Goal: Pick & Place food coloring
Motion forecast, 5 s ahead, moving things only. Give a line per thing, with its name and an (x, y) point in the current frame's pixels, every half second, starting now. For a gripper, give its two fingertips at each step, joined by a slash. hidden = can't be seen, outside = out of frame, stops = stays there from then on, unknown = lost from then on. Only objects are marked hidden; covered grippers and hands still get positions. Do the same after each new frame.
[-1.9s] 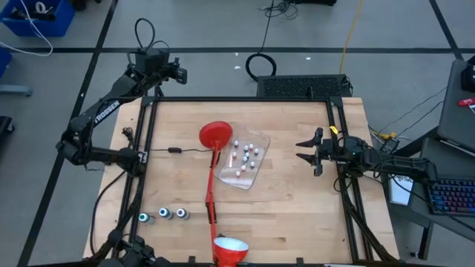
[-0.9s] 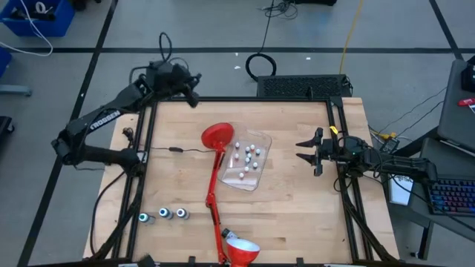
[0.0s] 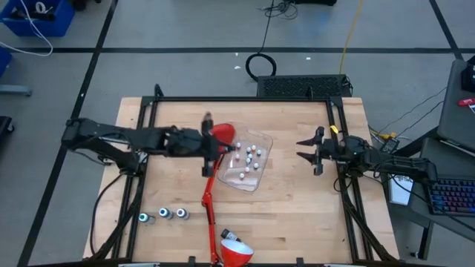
small white-capped food coloring bottle: hidden hidden hidden hidden hidden hidden (243, 146) (250, 145) (252, 143) (253, 142) (254, 140)
robot's left gripper: (231, 145)/(231, 148) (236, 151)/(236, 155) (239, 145)/(239, 149) (242, 149)/(241, 152) (241, 150)/(241, 153) (241, 150)/(241, 153) (237, 141)/(237, 149) (238, 141)/(239, 147) (247, 136)/(247, 143) (241, 133)/(240, 140) (254, 129)/(252, 137)
robot's right gripper: (295, 154)/(295, 146) (309, 140)/(308, 132) (288, 140)/(289, 132) (253, 151)/(254, 137) (241, 158)/(241, 145) (241, 155)/(241, 147) (244, 148)/(244, 146) (254, 145)/(254, 143) (258, 141)/(258, 138) stops

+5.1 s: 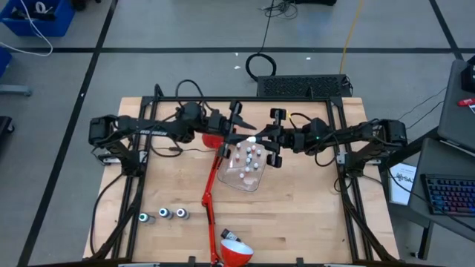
small white-capped food coloring bottle: (255, 139) (256, 137) (254, 136) (252, 136) (250, 136) (249, 137) stops
robot's left gripper: (256, 129)/(254, 136) (255, 136)/(254, 144) (256, 130)/(254, 142) (257, 127)/(255, 140) (241, 128)/(240, 139) (243, 129)/(243, 141) stops

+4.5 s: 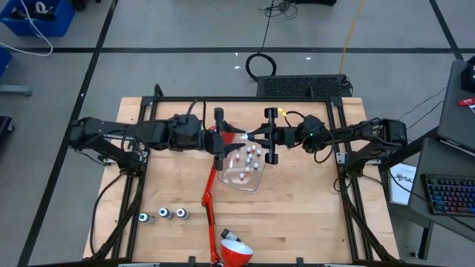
small white-capped food coloring bottle: (247, 136) (245, 136) (244, 136) (242, 136) hidden hidden hidden hidden hidden (232, 177) (232, 177)
robot's left gripper: (247, 130)/(247, 142) (247, 130)/(246, 142) (248, 131)/(247, 139) (242, 132)/(242, 135) (213, 161)/(213, 164) (227, 171)/(226, 173) (231, 171)/(230, 173) (232, 174)/(231, 176) (233, 167)/(232, 177) (222, 154)/(220, 169) (195, 161)/(192, 178)
robot's right gripper: (249, 136)/(249, 133) (249, 136)/(249, 133) (249, 136)/(249, 133) (247, 137)/(246, 133) (251, 145)/(249, 133) (260, 145)/(259, 134) (261, 146)/(259, 136) (261, 146)/(259, 136) (261, 146)/(259, 136) (261, 147)/(259, 137) (262, 165)/(258, 156)

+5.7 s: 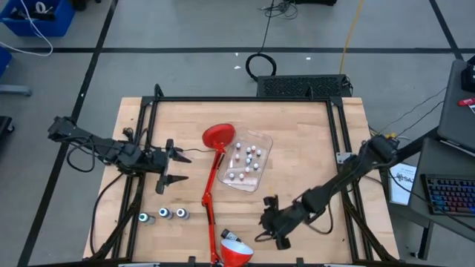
large dark food coloring bottle: (232, 237) (229, 233) (226, 229) (224, 227) (223, 226) (220, 221) (220, 222) (224, 219) (230, 214) (237, 183) (231, 171)
robot's left gripper: (193, 162)/(190, 177) (193, 162)/(190, 176) (193, 161)/(190, 175) (194, 162)/(191, 175) (196, 164)/(193, 177) (197, 165)/(195, 179) (197, 165)/(195, 179) (197, 165)/(195, 178) (197, 165)/(195, 178) (205, 167)/(203, 182) (221, 165)/(221, 181)
robot's right gripper: (261, 234)/(258, 224) (250, 256)/(245, 244) (232, 251)/(230, 237) (228, 245)/(225, 232) (233, 230)/(225, 220) (229, 218)/(221, 209) (230, 220)/(221, 212) (231, 215)/(228, 211) (235, 213)/(233, 208) (246, 182)/(245, 176) (237, 172)/(237, 166)

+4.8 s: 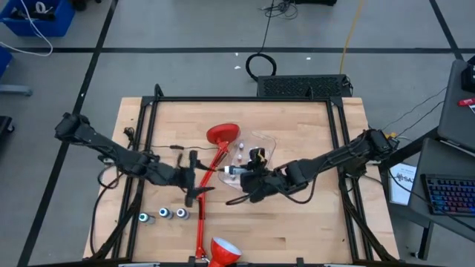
robot's left gripper: (218, 171)/(217, 187) (222, 161)/(223, 176) (223, 166)/(223, 179) (222, 167)/(222, 175) (223, 145)/(224, 152) (228, 147)/(228, 153) (232, 158)/(232, 164) (234, 162)/(234, 167) (231, 155)/(232, 171) (191, 168)/(196, 186) (179, 198)/(186, 214)
robot's right gripper: (241, 172)/(241, 166) (234, 173)/(234, 167) (232, 174)/(232, 168) (232, 173)/(232, 167) (251, 167)/(256, 149) (268, 156)/(273, 139) (271, 153)/(276, 137) stops

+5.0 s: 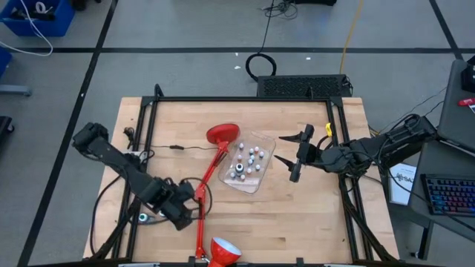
robot's left gripper: (179, 198)/(186, 214) (179, 203)/(185, 216) (178, 203)/(183, 217) (180, 209)/(182, 213) (186, 207)/(186, 208) (182, 202)/(184, 208) (187, 192)/(189, 200) (190, 195)/(192, 205) (194, 199)/(195, 210) (193, 197)/(194, 208) (192, 195)/(193, 205)

